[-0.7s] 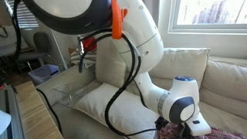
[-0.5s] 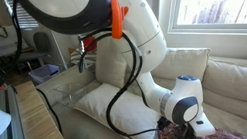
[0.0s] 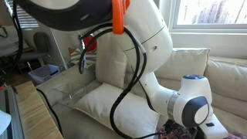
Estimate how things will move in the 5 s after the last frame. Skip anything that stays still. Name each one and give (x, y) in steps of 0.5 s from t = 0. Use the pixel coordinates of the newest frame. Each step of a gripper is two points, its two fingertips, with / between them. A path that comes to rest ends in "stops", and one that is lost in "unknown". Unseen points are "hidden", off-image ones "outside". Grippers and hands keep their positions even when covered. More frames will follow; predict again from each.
red patterned fringed blanket: (199, 136) (199, 136) (199, 136) (199, 136) (199, 136) (199, 135) (199, 135) (197, 132) (196, 128) (197, 118) (194, 107)
gripper: outside outside outside outside outside outside (190, 131)/(190, 130) (181, 107)/(181, 106) (180, 103)/(180, 102) (188, 81)/(187, 80) (189, 56)/(188, 55)

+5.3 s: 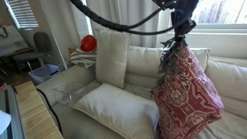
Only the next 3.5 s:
red patterned fringed blanket: (187, 97) (157, 87) (144, 86) (135, 88) (129, 89) (125, 91) (128, 98) (131, 106)
gripper: (177, 41)/(176, 40) (136, 28)/(135, 27) (129, 29)/(128, 28) (103, 36)/(102, 35) (85, 41)/(85, 40) (82, 42)/(82, 41) (89, 49)/(85, 41) (98, 41)/(88, 32)

